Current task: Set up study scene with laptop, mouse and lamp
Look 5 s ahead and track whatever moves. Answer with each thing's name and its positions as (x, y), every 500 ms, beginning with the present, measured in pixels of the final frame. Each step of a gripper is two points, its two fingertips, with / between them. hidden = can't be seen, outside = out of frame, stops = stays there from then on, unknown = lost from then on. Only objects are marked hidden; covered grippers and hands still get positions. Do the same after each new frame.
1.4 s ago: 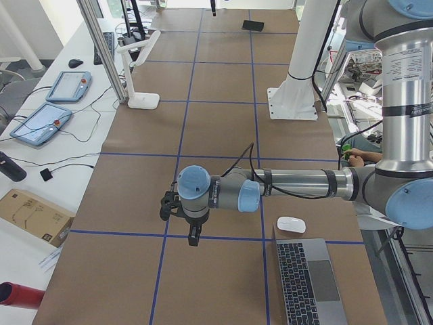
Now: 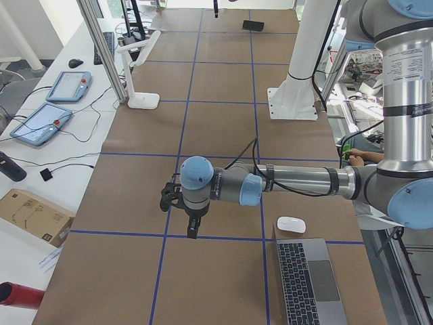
robot's left gripper: (194, 233)/(200, 209) (195, 233)/(200, 209) (201, 236)/(206, 211) (229, 256)/(222, 229) (259, 274)/(243, 247) (271, 260)/(250, 237) (281, 261)/(256, 243) (284, 264)/(258, 249) (287, 270)/(260, 257) (288, 271)/(260, 260) (288, 272)/(260, 262)

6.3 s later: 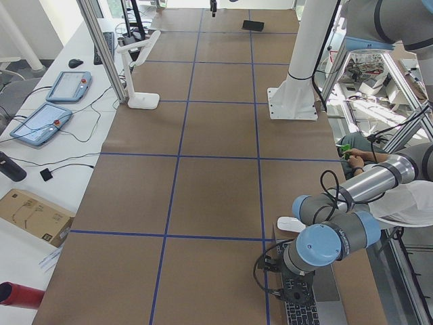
grey laptop: (308, 282) (308, 282) (306, 281) (301, 280) (295, 279) (262, 271) (220, 238) (202, 172) (197, 125) (201, 110) (205, 96)
robot's left gripper: (292, 275)/(265, 269) (289, 273)/(263, 267) (285, 270)/(266, 266) (276, 267)/(273, 266) (275, 253)/(273, 253) (256, 235)/(254, 235) (212, 201)/(210, 200) (179, 131)/(178, 131) (190, 78)/(189, 78) (196, 55)/(195, 55) (197, 57)/(197, 57)

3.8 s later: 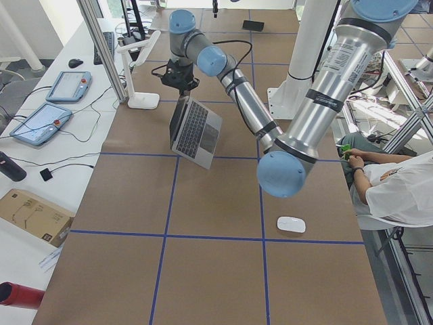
grey laptop: (195, 131) (199, 117) (203, 102) (203, 93) (194, 95) (189, 98) stops
robot's left gripper: (182, 96)/(181, 95) (194, 62)/(193, 62) (199, 56)/(199, 56) (192, 59)/(191, 59) (178, 65)/(178, 65) (175, 71)/(174, 70) (174, 73)/(173, 73) (173, 73)/(172, 73) (177, 77)/(168, 75) (186, 80)/(169, 75) (204, 101)/(189, 92)

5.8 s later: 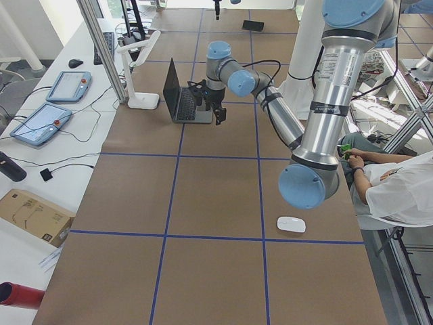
robot's left gripper: (225, 140)/(221, 125) (225, 148)/(225, 132) (215, 172)/(221, 155) (211, 203)/(218, 182) (214, 205)/(220, 183) (216, 193)/(221, 171) (217, 183)/(220, 161) (215, 178)/(220, 156) (216, 174)/(220, 152) stops
robot's right gripper: (222, 20)/(221, 15) (229, 20)/(226, 16) (230, 20)/(227, 16) (231, 20)/(228, 16) (237, 23)/(232, 21) (242, 22)/(235, 22) (243, 17)/(237, 18) (242, 16)/(237, 18) (246, 19)/(240, 21) stops

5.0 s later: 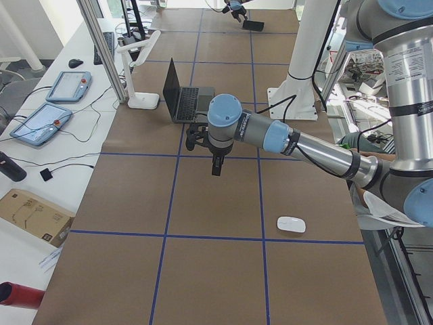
black mouse pad: (253, 26) (253, 26) (253, 26) (253, 26) (253, 26) (253, 26) (254, 26) (255, 25) (253, 25) (246, 26) (236, 26)
robot's left gripper: (216, 171)/(220, 149) (217, 170)/(221, 147) (217, 168)/(221, 146) (219, 167)/(223, 144) (219, 165)/(223, 143) (220, 164)/(224, 142) (220, 164)/(224, 142) (222, 165)/(226, 143) (222, 164)/(226, 142) (222, 164)/(226, 142) (224, 168)/(227, 146)
robot's right gripper: (248, 20)/(242, 23) (248, 20)/(242, 23) (251, 20)/(244, 23) (252, 20)/(246, 23) (252, 21)/(246, 24) (252, 22)/(247, 25) (251, 24)/(248, 26) (250, 25)/(249, 26) (248, 25)/(248, 25) (244, 22)/(244, 22) (233, 20)/(233, 20)

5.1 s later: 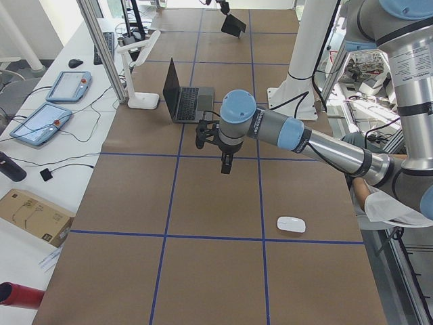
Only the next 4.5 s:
black mouse pad: (233, 26) (226, 36) (219, 46) (212, 56) (211, 63) (210, 69) (210, 74) stops
robot's left gripper: (224, 170)/(227, 147) (225, 173)/(227, 150) (225, 175)/(227, 152) (225, 175)/(227, 152) (225, 174)/(227, 151) (225, 173)/(227, 150) (224, 173)/(227, 150) (224, 175)/(226, 152) (225, 176)/(227, 153) (229, 182)/(230, 159)
robot's right gripper: (230, 20)/(230, 20) (221, 27)/(221, 27) (215, 40)/(215, 40) (208, 53)/(208, 53) (203, 61)/(203, 61) (196, 59)/(197, 64) (183, 51)/(186, 59) (183, 41)/(186, 48) (193, 36)/(198, 39) (202, 23)/(204, 23)

